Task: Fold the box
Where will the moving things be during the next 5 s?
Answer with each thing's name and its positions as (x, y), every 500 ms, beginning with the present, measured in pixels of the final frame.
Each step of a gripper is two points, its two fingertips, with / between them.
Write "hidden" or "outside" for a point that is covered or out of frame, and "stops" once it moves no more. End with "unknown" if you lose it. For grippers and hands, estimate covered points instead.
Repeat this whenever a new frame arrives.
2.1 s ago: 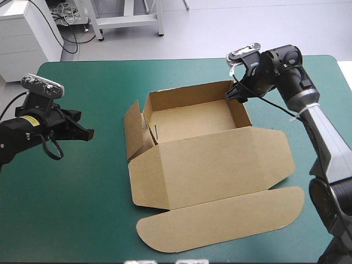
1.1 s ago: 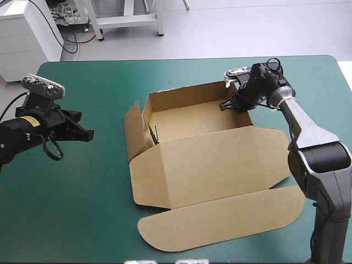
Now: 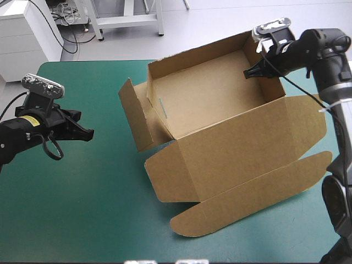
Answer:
brown cardboard box: (227, 134) (238, 125) (240, 128) (233, 130) (226, 130) (226, 133) (216, 128) (212, 128) (209, 128) (208, 127) (205, 126)
left gripper: (79, 114)/(78, 119) (74, 112)/(73, 117) (75, 116)/(75, 120) (86, 122)/(88, 126) (122, 122)/(123, 126) (133, 114)/(134, 118) (137, 111)/(138, 115) (141, 102)/(142, 106) (145, 93)/(146, 97) (153, 87)/(154, 92) (152, 83)/(150, 87)
right gripper: (264, 71)/(268, 70) (290, 63)/(294, 62) (294, 65)/(297, 63) (287, 65)/(291, 63) (282, 63)/(286, 62) (277, 67)/(281, 66) (258, 70)/(262, 69) (249, 70)/(253, 68) (242, 70)/(246, 68) stops

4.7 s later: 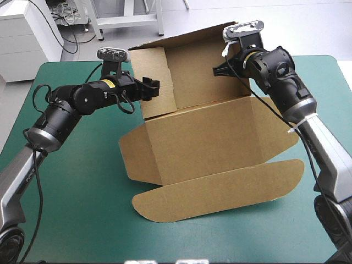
brown cardboard box: (205, 126) (205, 126) (203, 126) (201, 125) (198, 124) (195, 124) (196, 127) (198, 137) (194, 160) (193, 169) (192, 171)
left gripper: (158, 82)/(158, 87) (147, 83)/(143, 87) (142, 81)/(138, 85) (151, 80)/(149, 85) (152, 80)/(151, 85) (149, 80)/(148, 85) (145, 83)/(142, 87) (139, 90)/(134, 93) (141, 113)/(135, 116) (143, 123)/(137, 125) (145, 130)/(138, 132)
right gripper: (240, 69)/(244, 67) (240, 69)/(244, 67) (239, 68)/(243, 67) (237, 68)/(241, 67) (234, 68)/(238, 66) (232, 67)/(236, 66) (234, 71)/(238, 69) (236, 80)/(240, 79) (227, 104)/(232, 103) (227, 115)/(231, 114) (225, 117)/(229, 116)

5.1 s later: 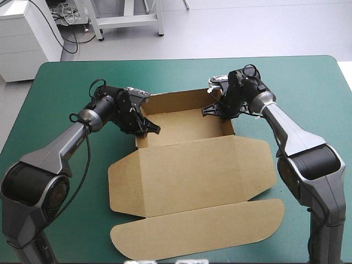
brown cardboard box: (192, 171) (193, 171) (195, 172) (196, 172) (196, 172) (196, 172) (196, 172) (202, 174) (251, 145) (291, 136) (301, 140)
left gripper: (145, 133)/(138, 134) (144, 121)/(137, 122) (143, 109)/(135, 111) (137, 103)/(130, 105) (124, 115)/(120, 117) (111, 158)/(108, 160) (109, 170)/(106, 173) stops
right gripper: (224, 117)/(229, 116) (221, 110)/(226, 109) (219, 103)/(224, 103) (218, 98)/(224, 98) (221, 99)/(228, 98) (216, 110)/(230, 105) (213, 119)/(233, 113) (220, 116)/(229, 113) (282, 87)/(287, 86) (339, 88)/(342, 87) (343, 93)/(351, 94)

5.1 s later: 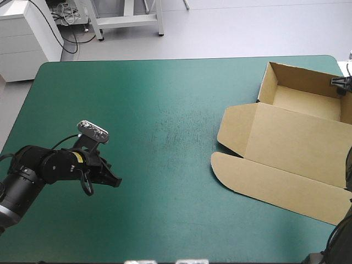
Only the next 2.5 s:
left gripper: (109, 168)/(106, 172) (109, 167)/(107, 171) (110, 164)/(108, 168) (106, 170)/(103, 175) (97, 194)/(94, 199) (97, 205)/(94, 210)
right gripper: (341, 94)/(351, 95) (345, 76)/(351, 78) (304, 83)/(316, 80) (292, 114)/(303, 113) (289, 180)/(338, 178) (292, 200)/(346, 205)

